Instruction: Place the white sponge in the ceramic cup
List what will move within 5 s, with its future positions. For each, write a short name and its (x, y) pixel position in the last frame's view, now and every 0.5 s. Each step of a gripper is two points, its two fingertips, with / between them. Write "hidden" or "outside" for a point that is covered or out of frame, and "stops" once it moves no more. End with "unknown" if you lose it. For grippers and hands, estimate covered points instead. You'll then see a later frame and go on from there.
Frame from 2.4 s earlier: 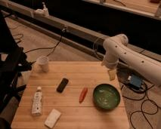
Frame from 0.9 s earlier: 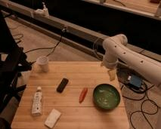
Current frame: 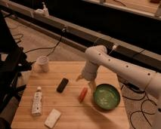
white sponge: (53, 118) (53, 118) (53, 118) (53, 118) (53, 118) (53, 118) (53, 118) (53, 119) (53, 119) (53, 120) (52, 113)
robot's right gripper: (92, 94)/(78, 82) (89, 101)/(74, 90) (85, 102)/(70, 90) (76, 108)/(61, 96) (69, 114)/(53, 103) (65, 116)/(50, 104) (64, 120)/(50, 108) (64, 124)/(50, 112) (60, 121)/(53, 115) (55, 118)/(54, 117) (57, 110)/(56, 109)

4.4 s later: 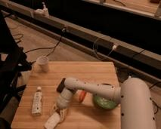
white sponge: (53, 121) (52, 114) (57, 100) (58, 95) (56, 87) (51, 75) (47, 70) (47, 65) (50, 59) (52, 54) (49, 53)
robot's right gripper: (56, 118)/(55, 117) (56, 112)/(55, 111) (61, 99)/(60, 98) (62, 92)/(61, 91) (61, 87)/(60, 86) (55, 73)/(55, 72) (50, 67)/(49, 66) (53, 63)/(52, 63) (58, 55)/(57, 54) (57, 53)/(57, 52) (54, 52)/(53, 52)

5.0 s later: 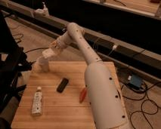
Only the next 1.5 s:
white sponge: (49, 53) (43, 55) (42, 56) (41, 57)
robot's right gripper: (54, 52)/(53, 52) (48, 56)/(47, 53) (48, 61)/(42, 51) (48, 61)/(42, 51)

